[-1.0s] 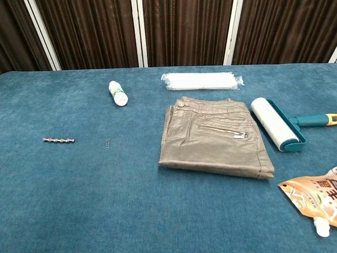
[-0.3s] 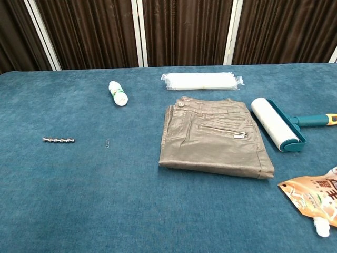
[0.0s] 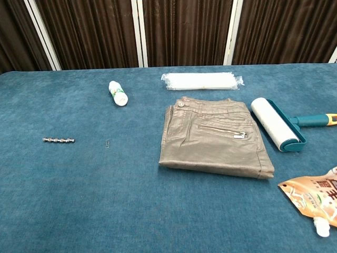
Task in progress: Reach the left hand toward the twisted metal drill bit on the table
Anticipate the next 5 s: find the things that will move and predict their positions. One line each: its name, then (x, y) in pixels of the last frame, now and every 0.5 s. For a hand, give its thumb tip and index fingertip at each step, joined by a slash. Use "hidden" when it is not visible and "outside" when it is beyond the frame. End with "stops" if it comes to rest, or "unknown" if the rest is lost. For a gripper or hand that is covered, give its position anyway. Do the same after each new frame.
twisted metal drill bit: (59, 140) (59, 140) (59, 140) (59, 140) (59, 140) (59, 140) (59, 140) (61, 139) (65, 137) (81, 125) (96, 123)
left robot hand: outside outside (43, 131)/(50, 115) (64, 139)/(68, 128) (62, 142)/(66, 132) (68, 144)/(71, 136) (71, 145)/(73, 138) (74, 144)/(75, 137) (77, 139)/(77, 133) (90, 123)/(88, 118) (102, 116)/(99, 112)

